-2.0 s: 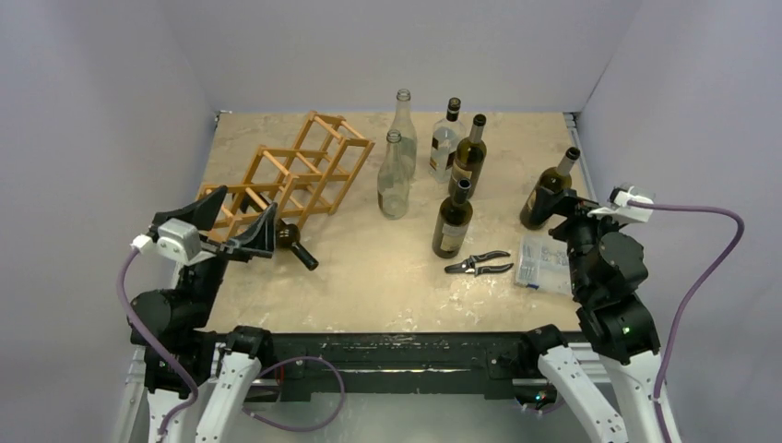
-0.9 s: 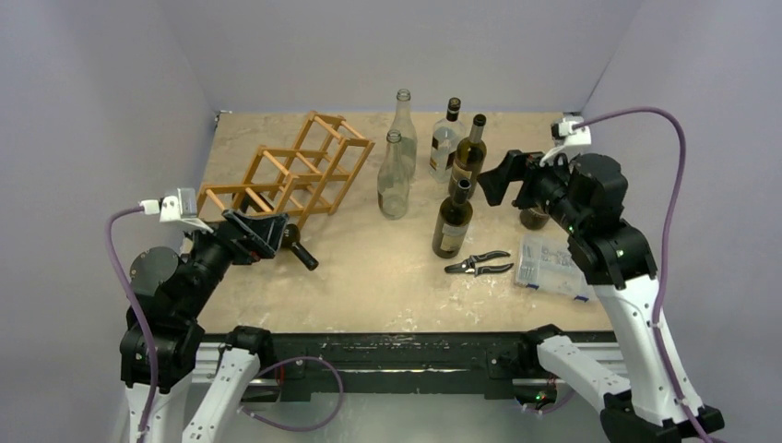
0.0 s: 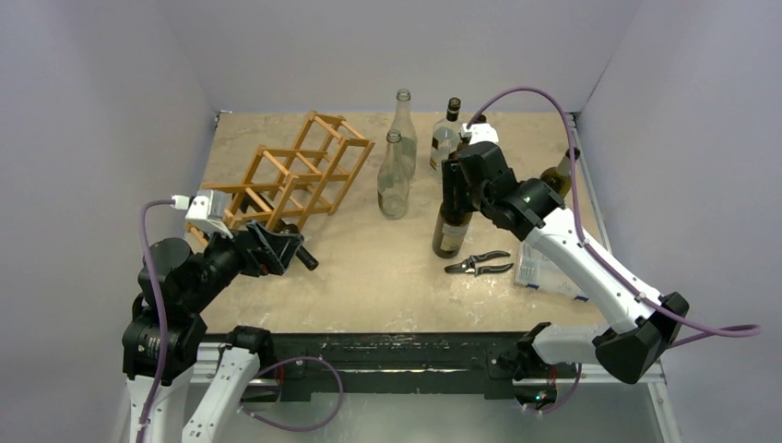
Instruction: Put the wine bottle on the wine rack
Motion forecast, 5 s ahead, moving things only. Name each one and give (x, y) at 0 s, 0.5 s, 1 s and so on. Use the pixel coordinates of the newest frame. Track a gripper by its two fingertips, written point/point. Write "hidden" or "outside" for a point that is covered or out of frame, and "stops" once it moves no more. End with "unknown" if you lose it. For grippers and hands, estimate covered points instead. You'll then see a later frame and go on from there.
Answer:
dark wine bottle with white label: (453, 223) (441, 224) (397, 236) (388, 242) (385, 240) (397, 228) (387, 227) (368, 233) (357, 236) (365, 237) (369, 233)
clear glass bottle: (393, 180) (393, 180) (393, 180) (393, 180) (393, 180) (410, 167) stops
robot's left gripper: (268, 232)/(300, 236) (271, 236)/(302, 239) (276, 239)/(305, 240) (280, 242)/(308, 242) (284, 238)/(311, 238) (284, 238)/(311, 238) (282, 236)/(310, 238) (274, 233)/(305, 236) (265, 204)/(298, 207) (264, 172)/(298, 175) (260, 166)/(296, 170)
robot's right gripper: (446, 195)/(473, 192) (446, 198)/(458, 198) (426, 216)/(433, 220) (422, 233)/(428, 234) (418, 252)/(424, 250) (418, 284)/(426, 282) (403, 285)/(414, 281) (388, 281)/(411, 271) (382, 273)/(399, 264) (388, 277)/(396, 272) (393, 280)/(400, 275)

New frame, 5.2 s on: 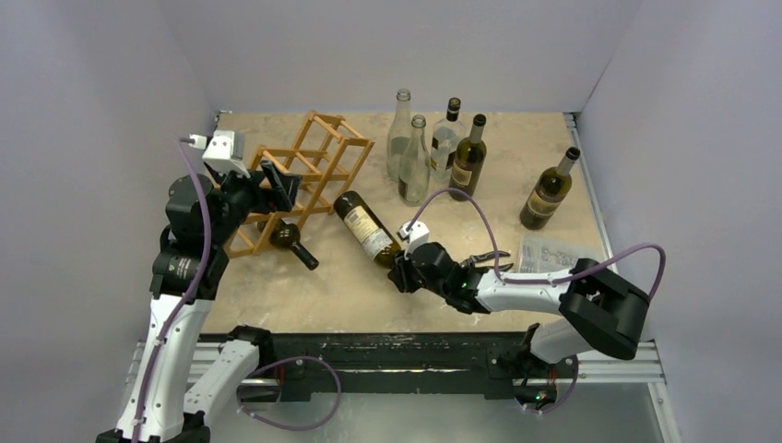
dark wine bottle with white label: (370, 231) (358, 227) (347, 218) (336, 208) (327, 198) (322, 193) stops
robot's left gripper: (265, 171)/(298, 175) (271, 170)/(302, 174) (272, 170)/(302, 173) (282, 172)/(311, 176) (280, 171)/(309, 176) (280, 171)/(309, 176) (280, 171)/(309, 176) (280, 172)/(309, 176) (282, 172)/(311, 177) (289, 174)/(317, 180) (291, 175)/(319, 182)
robot's right gripper: (390, 275)/(397, 271) (378, 272)/(385, 267) (367, 261)/(375, 256) (359, 239)/(366, 234) (348, 229)/(356, 224) (341, 222)/(348, 216) (338, 219)/(345, 213) (330, 214)/(348, 202) (356, 234)/(374, 220) (409, 233)/(433, 222) (469, 154)/(503, 157)

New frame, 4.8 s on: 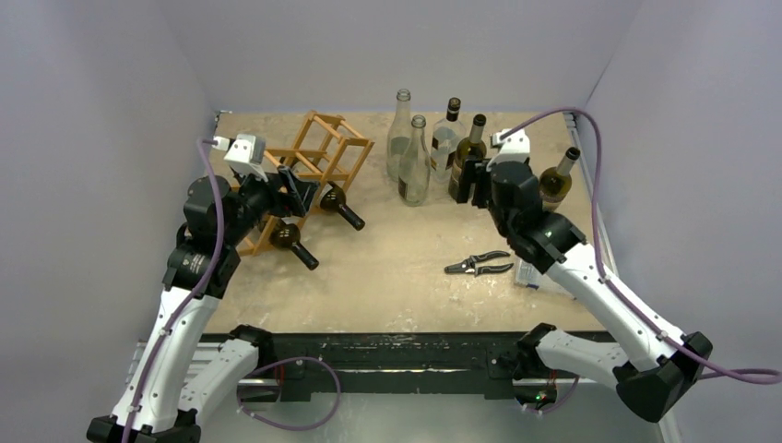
wine bottle with brown label and silver neck: (468, 163) (468, 163) (468, 163) (468, 163) (468, 165) (466, 179) (418, 200) (362, 176) (307, 162) (284, 163) (290, 171)
robot's left gripper: (289, 175)/(317, 181) (295, 177)/(323, 184) (300, 178)/(328, 187) (301, 179)/(330, 187) (302, 180)/(331, 188) (296, 180)/(327, 187) (276, 193)/(306, 191) (263, 205)/(279, 189) (302, 174)/(304, 156) (285, 153)/(281, 139) (289, 157)/(284, 145)
robot's right gripper: (460, 177)/(493, 176) (463, 125)/(496, 131) (467, 120)/(493, 124) (466, 127)/(482, 129) (471, 138)/(481, 139) (474, 151)/(485, 152) (444, 171)/(451, 174) (418, 140)/(419, 145) (361, 147)/(360, 153) (343, 154)/(340, 160) (350, 165)/(347, 176)

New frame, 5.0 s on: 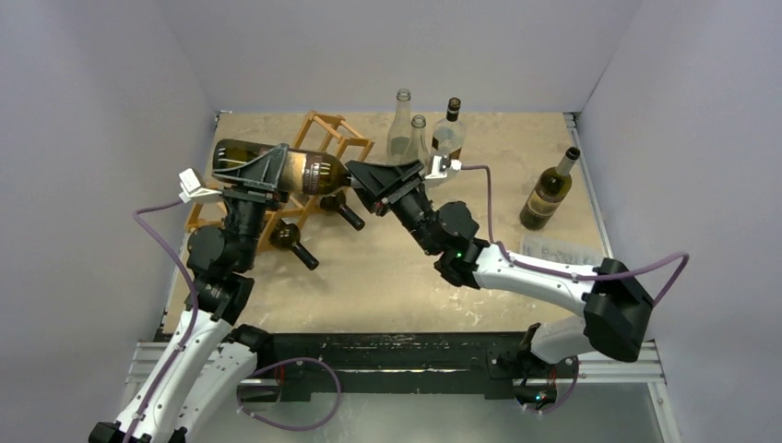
wine bottle with brown label and silver neck: (290, 170) (302, 188) (317, 207) (316, 213) (314, 213) (318, 216) (331, 221) (351, 222) (370, 223) (382, 208) (369, 199)
robot's left gripper: (288, 156)/(283, 145) (301, 178)/(299, 163) (321, 203)/(327, 186) (323, 209)/(330, 193) (325, 212)/(331, 194) (327, 217)/(333, 198) (335, 221)/(343, 201) (338, 235)/(350, 209) (295, 232)/(320, 213) (223, 229)/(258, 221) (191, 246)/(232, 239)
robot's right gripper: (349, 164)/(346, 174) (372, 211)/(385, 215) (374, 233)/(403, 207) (351, 266)/(375, 237) (355, 260)/(373, 239) (360, 258)/(369, 247) (368, 261)/(376, 251) (392, 271)/(401, 262) (411, 277)/(420, 269) (412, 258)/(421, 251) (396, 242)/(404, 235)

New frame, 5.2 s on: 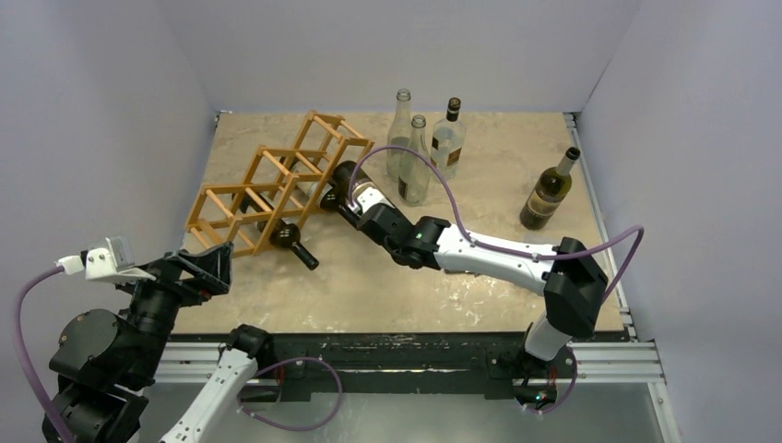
wine bottle with brown label and silver neck: (363, 195) (364, 186) (361, 177) (349, 165) (340, 159) (336, 155) stops
robot's left gripper: (186, 250)/(228, 243) (186, 250)/(227, 243) (186, 250)/(227, 243) (184, 252)/(226, 245) (185, 256)/(226, 248) (186, 257)/(227, 250) (186, 257)/(227, 250) (186, 257)/(227, 250) (192, 258)/(231, 251) (199, 254)/(238, 248) (209, 250)/(247, 245)
robot's right gripper: (397, 240)/(405, 233) (400, 230)/(408, 223) (396, 222)/(404, 214) (382, 208)/(390, 201) (375, 196)/(383, 189) (369, 190)/(376, 182) (363, 184)/(370, 176) (359, 185)/(372, 172) (364, 189)/(385, 170) (391, 188)/(422, 162) (533, 120)/(577, 132)

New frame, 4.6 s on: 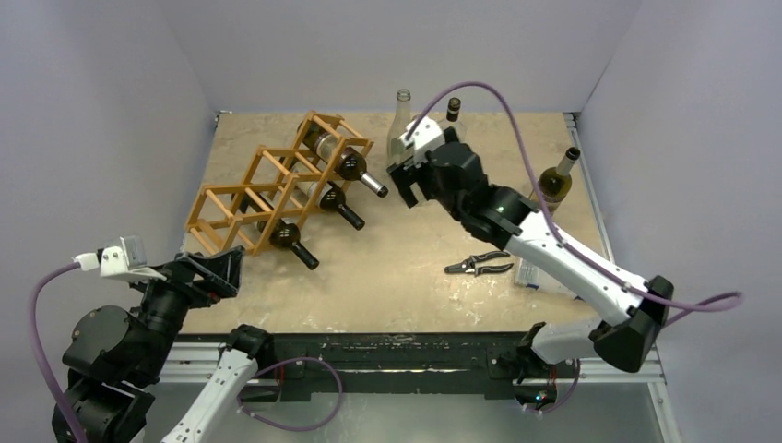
olive green wine bottle: (547, 193) (547, 193) (547, 193) (546, 194) (543, 195) (524, 165) (479, 136) (400, 139) (322, 151) (285, 155) (280, 163)
robot's left gripper: (201, 253)/(240, 247) (210, 250)/(247, 245) (211, 253)/(248, 247) (212, 253)/(248, 247) (216, 253)/(251, 247) (223, 250)/(257, 245) (231, 248)/(264, 242) (258, 232)/(285, 225) (291, 206)/(300, 195) (283, 156)/(283, 144) (271, 145)/(269, 135)
robot's right gripper: (403, 177)/(439, 154) (555, 121)/(597, 139) (558, 152)/(591, 172) (557, 163)/(574, 172) (556, 168)/(566, 172) (550, 135)/(560, 140) (524, 98)/(529, 102) (435, 116)/(434, 120) (373, 125)/(371, 130) (341, 130)/(338, 136) (334, 135)/(332, 141)

